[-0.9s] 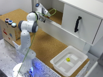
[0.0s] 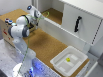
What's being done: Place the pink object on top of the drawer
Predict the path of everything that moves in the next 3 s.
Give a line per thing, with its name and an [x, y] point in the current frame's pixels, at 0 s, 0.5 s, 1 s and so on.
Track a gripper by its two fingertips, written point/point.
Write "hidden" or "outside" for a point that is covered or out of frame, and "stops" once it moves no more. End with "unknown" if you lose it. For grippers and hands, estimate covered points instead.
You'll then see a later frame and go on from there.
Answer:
gripper: [42, 17]/[41, 16] [36, 18]/[34, 17] [30, 18]/[28, 18] [27, 18]/[25, 18] [26, 17]/[24, 17] [27, 15]/[23, 16] [30, 15]/[24, 15]

